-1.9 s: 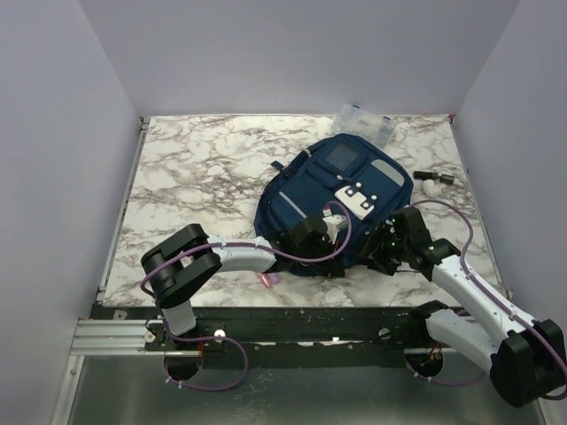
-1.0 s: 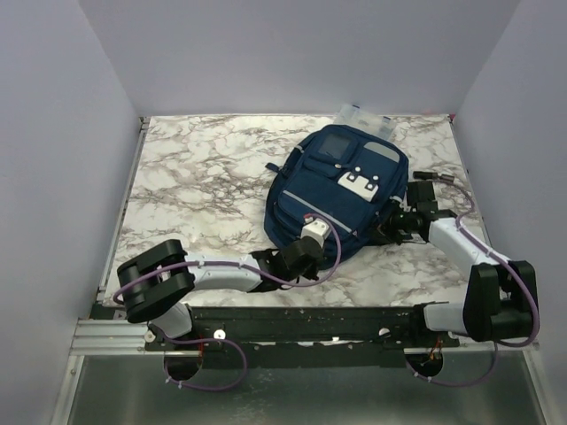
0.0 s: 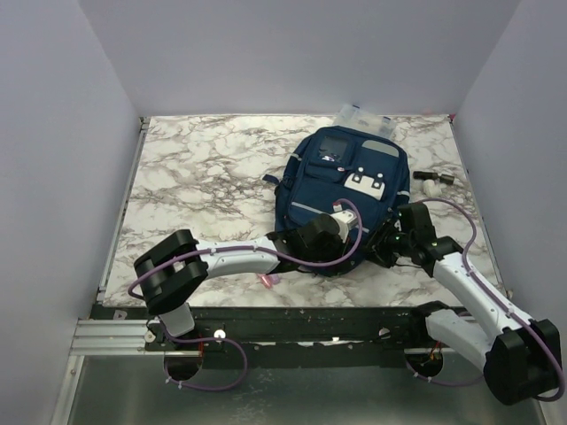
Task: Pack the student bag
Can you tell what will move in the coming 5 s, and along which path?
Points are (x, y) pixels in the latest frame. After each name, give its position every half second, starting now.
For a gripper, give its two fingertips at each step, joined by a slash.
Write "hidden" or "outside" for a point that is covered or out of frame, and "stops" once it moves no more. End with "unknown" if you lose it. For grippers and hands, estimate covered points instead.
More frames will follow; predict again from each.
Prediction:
navy blue backpack: (342, 197) (344, 195) (344, 190) (346, 194) (347, 196) (347, 196) (349, 195) (350, 194) (352, 193) stops
robot's left gripper: (350, 268)/(351, 268) (321, 258)/(321, 258) (346, 261)/(346, 261) (354, 264)/(354, 264) (356, 268)/(356, 268) (352, 262)/(353, 262) (323, 249)/(323, 249) (349, 254)/(349, 254) (358, 262)/(358, 262) (317, 235)/(317, 235) (325, 246)/(325, 246)
robot's right gripper: (358, 247)/(366, 256) (372, 241)/(372, 241) (380, 220)/(393, 225) (366, 234)/(381, 244) (365, 240)/(376, 250) (374, 247)/(374, 247) (379, 234)/(385, 237) (377, 226)/(396, 237) (371, 243)/(374, 248) (387, 241)/(387, 241) (392, 230)/(399, 234)

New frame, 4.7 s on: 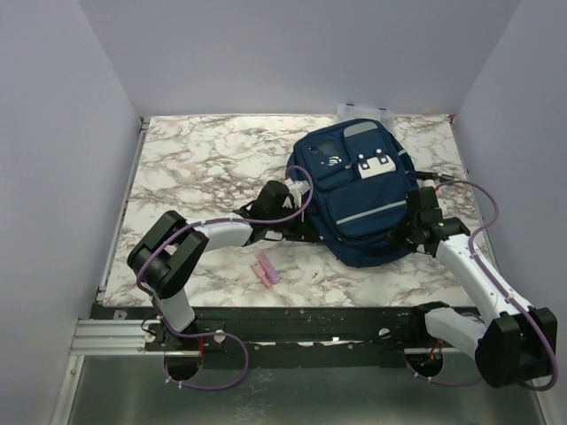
navy blue backpack: (355, 192) (356, 192) (356, 192) (358, 194) (359, 193) (355, 195) (350, 199) (349, 201) (351, 201) (347, 198) (342, 196)
robot's left gripper: (320, 240)/(320, 240) (329, 249)/(329, 249) (335, 253)/(335, 253) (339, 255)/(339, 255) (312, 230)/(312, 230) (300, 215)/(301, 215) (282, 217)/(292, 215) (303, 237)/(313, 237) (323, 237)/(333, 235) (315, 230)/(317, 230) (296, 220)/(304, 218)
robot's right gripper: (392, 239)/(392, 239) (387, 220)/(405, 229) (353, 239)/(373, 256) (358, 251)/(360, 254) (357, 249)/(357, 249) (350, 249)/(350, 249) (315, 253)/(322, 256) (340, 228)/(365, 233) (388, 207)/(409, 226) (366, 217)/(384, 230) (358, 214)/(378, 226)

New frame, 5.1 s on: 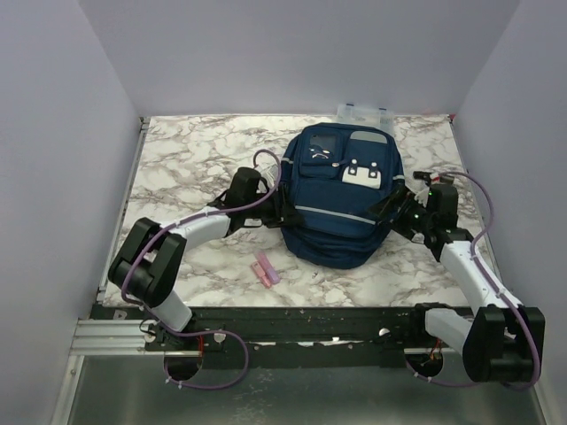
robot's left gripper: (296, 223)/(304, 221) (299, 229)/(307, 227) (308, 233)/(315, 231) (310, 234)/(316, 232) (310, 234)/(316, 232) (311, 235)/(317, 232) (309, 233)/(315, 231) (309, 235)/(314, 233) (308, 235)/(313, 232) (314, 237)/(319, 234) (309, 236)/(315, 233)
robot's right gripper: (368, 209)/(386, 223) (372, 202)/(387, 214) (366, 224)/(377, 234) (375, 232)/(380, 235) (374, 233)/(377, 235) (372, 234)/(372, 234) (374, 236)/(375, 237) (370, 235)/(373, 237) (361, 241)/(361, 241) (316, 269)/(316, 269) (363, 224)/(367, 225)

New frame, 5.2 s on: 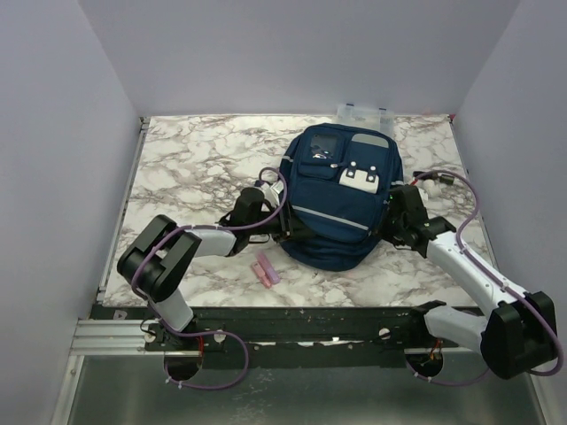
robot's left gripper: (308, 236)/(314, 233) (310, 233)/(316, 229) (310, 232)/(316, 228) (308, 233)/(314, 229) (307, 233)/(313, 229) (305, 232)/(311, 228) (305, 228)/(312, 223) (305, 223)/(306, 221) (306, 214)/(306, 214) stops
robot's right gripper: (376, 231)/(381, 234) (364, 240)/(373, 244) (364, 242)/(367, 243) (362, 240)/(370, 242) (374, 232)/(380, 234) (370, 230)/(376, 231) (361, 234)/(367, 236) (358, 233)/(367, 237) (353, 232)/(361, 234) (352, 233)/(358, 235) (358, 229)/(360, 230)

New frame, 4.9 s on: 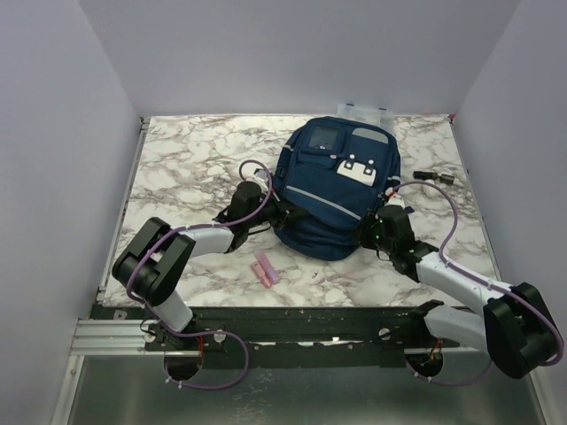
navy blue backpack: (336, 188) (335, 188) (329, 192) stops
robot's left gripper: (308, 212)/(308, 212) (307, 208)/(307, 208) (312, 214)/(312, 214) (297, 212)/(303, 208) (311, 255)/(321, 256) (316, 249)/(325, 252) (317, 252)/(317, 252) stops
robot's right gripper: (354, 230)/(359, 232) (364, 223)/(364, 223) (320, 250)/(320, 250) (313, 242)/(325, 241) (337, 216)/(350, 225) (328, 226)/(337, 234) (328, 235)/(336, 243) (325, 233)/(328, 240) (322, 232)/(326, 241) (320, 231)/(324, 241) (324, 235)/(324, 235)

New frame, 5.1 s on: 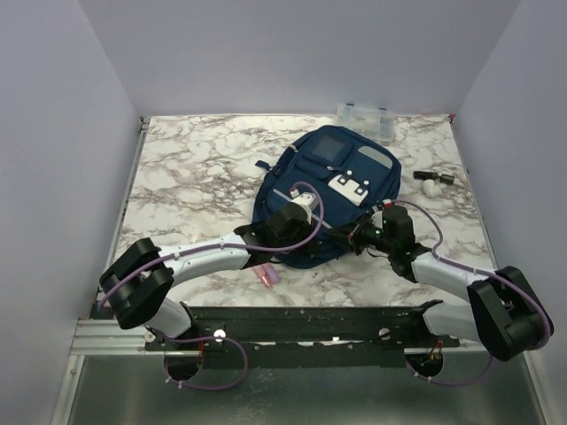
pink highlighter: (261, 274) (261, 274) (261, 274) (261, 274) (261, 274) (262, 274) (266, 273) (260, 277) (251, 282) (246, 286) (274, 251)
robot's left gripper: (317, 248)/(317, 248) (273, 207)/(273, 207) (256, 197)/(269, 195) (248, 260)/(263, 255) (250, 280)/(261, 274) (255, 273)/(264, 268) (262, 270)/(267, 267) (249, 272)/(249, 272) (233, 286)/(252, 275) (240, 284)/(247, 280) (267, 249)/(272, 245)
robot's right gripper: (326, 233)/(326, 233) (337, 222)/(337, 222) (349, 208)/(349, 209) (348, 207)/(348, 207) (348, 211)/(348, 211) stops

